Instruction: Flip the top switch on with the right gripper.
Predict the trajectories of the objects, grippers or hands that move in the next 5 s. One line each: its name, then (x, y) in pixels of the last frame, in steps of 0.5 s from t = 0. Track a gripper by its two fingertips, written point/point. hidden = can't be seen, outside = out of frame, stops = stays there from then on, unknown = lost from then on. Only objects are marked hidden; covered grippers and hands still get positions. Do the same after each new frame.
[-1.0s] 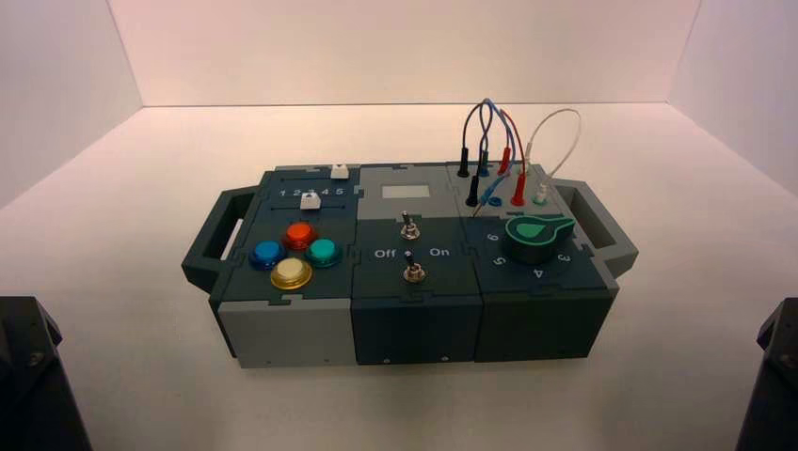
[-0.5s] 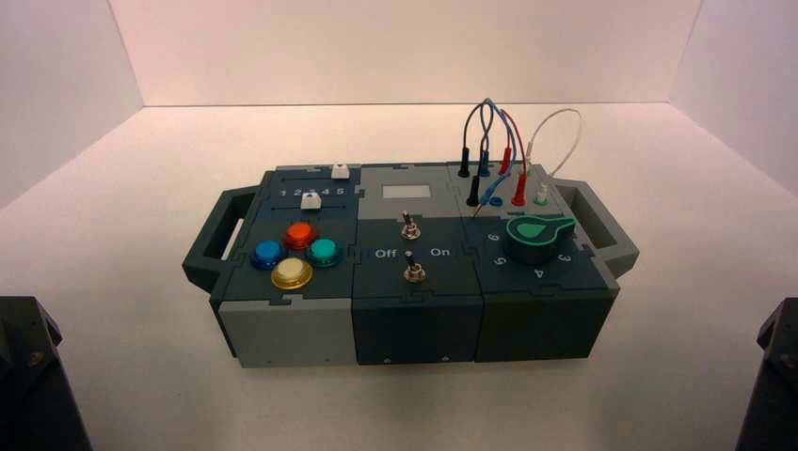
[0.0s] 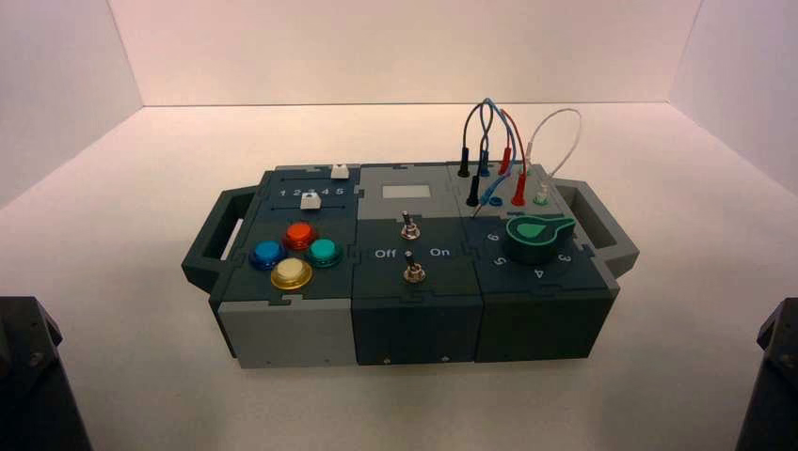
left gripper: outside (197, 142)/(202, 140) (213, 171)/(219, 169) (234, 203)/(241, 201) (239, 221)/(246, 218) (241, 221)/(247, 218) (243, 220)/(250, 217) stops
right gripper: outside outside (428, 62)/(434, 66) (413, 76)/(419, 80) (393, 97)/(399, 101) (372, 152)/(378, 156) (375, 188)/(381, 191) (380, 212)/(387, 215) (388, 213)/(394, 215) (397, 202)/(404, 205) (397, 196)/(403, 198)

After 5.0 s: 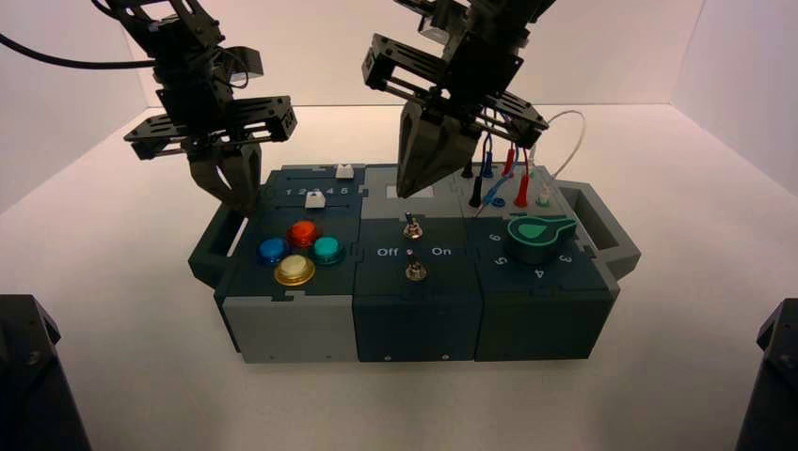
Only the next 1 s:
right gripper: (397, 196)/(403, 198) (379, 221)/(385, 223) (390, 228)/(397, 229)

